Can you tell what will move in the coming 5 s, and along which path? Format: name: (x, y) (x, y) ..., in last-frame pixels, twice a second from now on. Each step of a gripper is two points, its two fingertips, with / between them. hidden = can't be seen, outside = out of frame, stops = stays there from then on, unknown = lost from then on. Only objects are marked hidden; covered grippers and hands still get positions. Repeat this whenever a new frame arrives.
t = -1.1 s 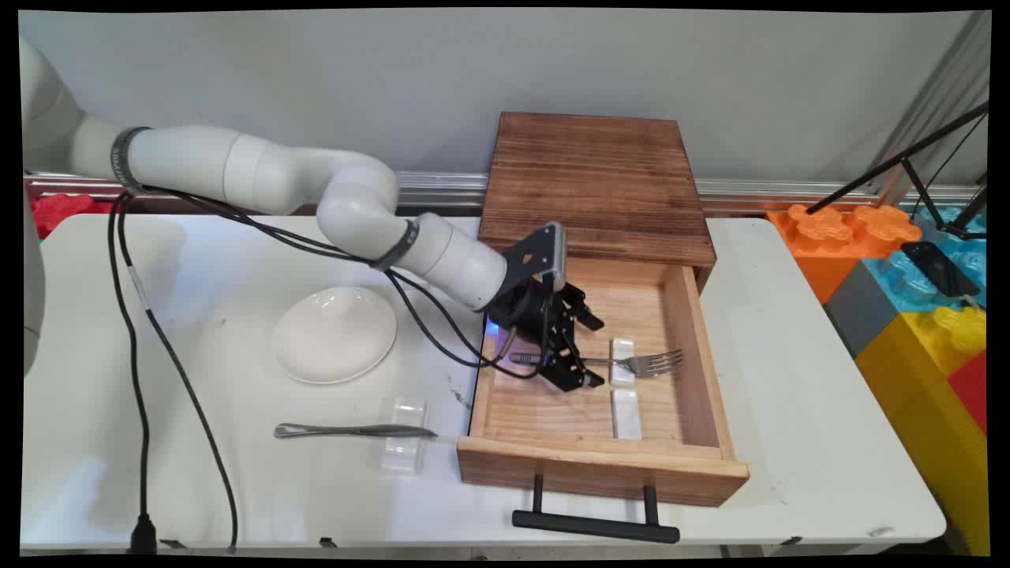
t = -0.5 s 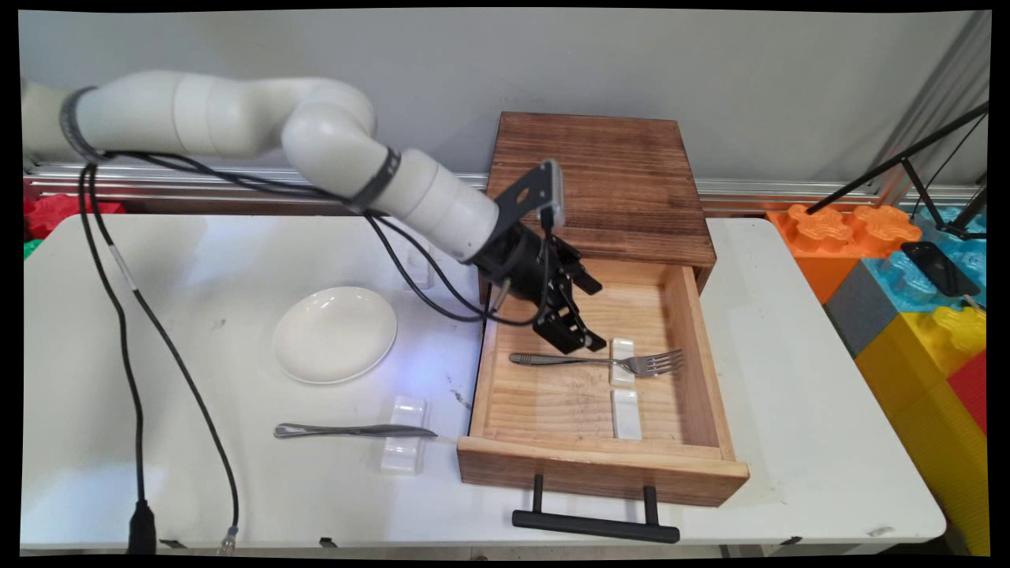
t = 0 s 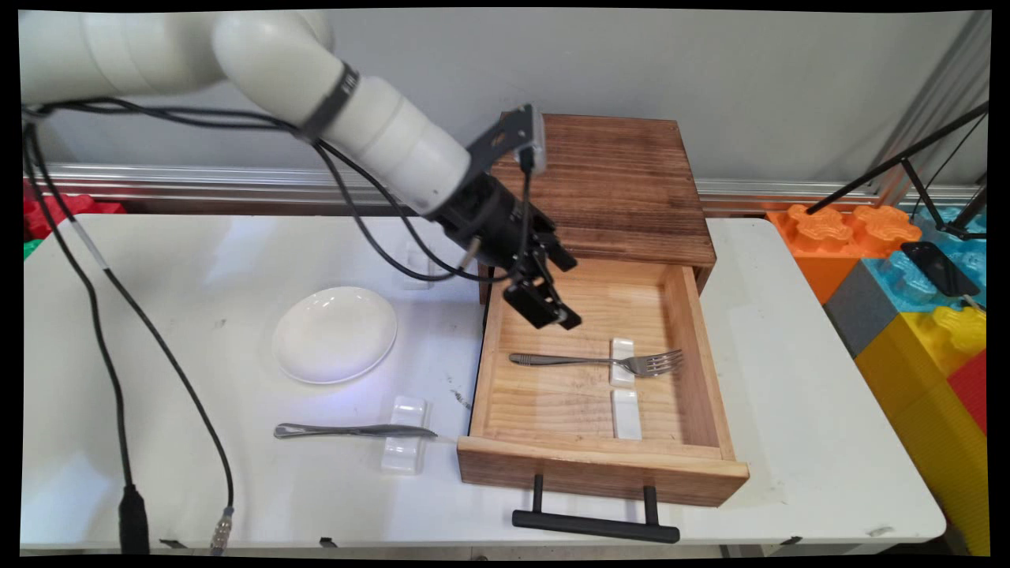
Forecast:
black robot gripper: (576, 322)/(573, 263) (517, 328)/(520, 266) (442, 342)/(456, 278) (387, 375)/(409, 305) (362, 408)/(384, 338) (357, 434)/(376, 365) (351, 449)/(369, 381) (348, 456)/(365, 389) (347, 459)/(365, 393) (355, 458)/(369, 399) (359, 434)/(364, 416)

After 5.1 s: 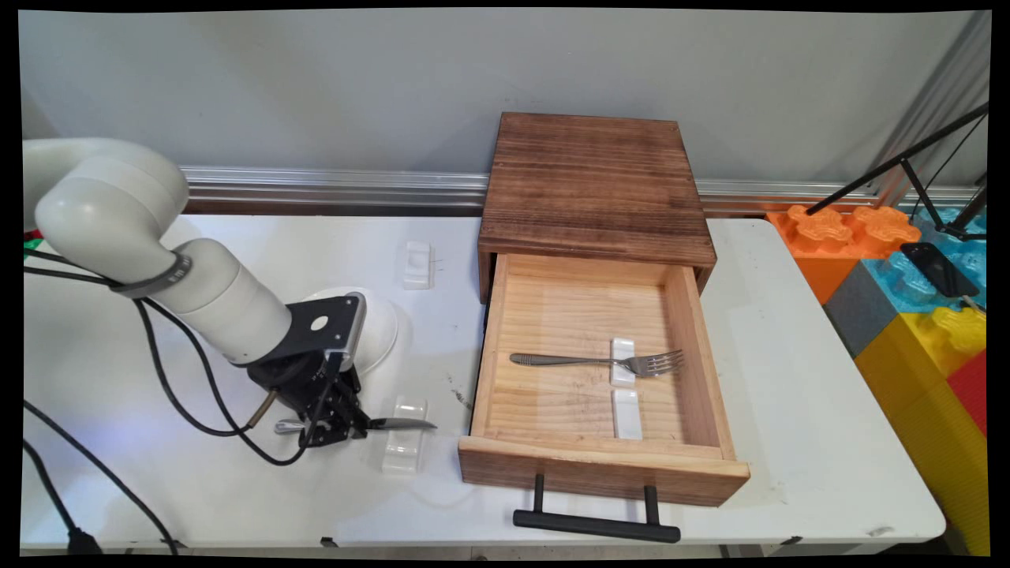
silver table knife: (355, 424) (343, 408) (345, 374) (378, 340) (442, 331) (520, 339) (581, 353) (605, 373) (609, 388) (608, 400) (605, 411)
black robot gripper: (360, 431)/(363, 418) (348, 416)/(351, 402) (350, 383)/(354, 368) (383, 351)/(387, 335) (447, 342)/(449, 326) (524, 350)/(524, 334) (585, 363)/(585, 348) (606, 382)/(606, 367) (609, 396)/(609, 382) (608, 408)/(608, 394) (607, 419)/(606, 389)

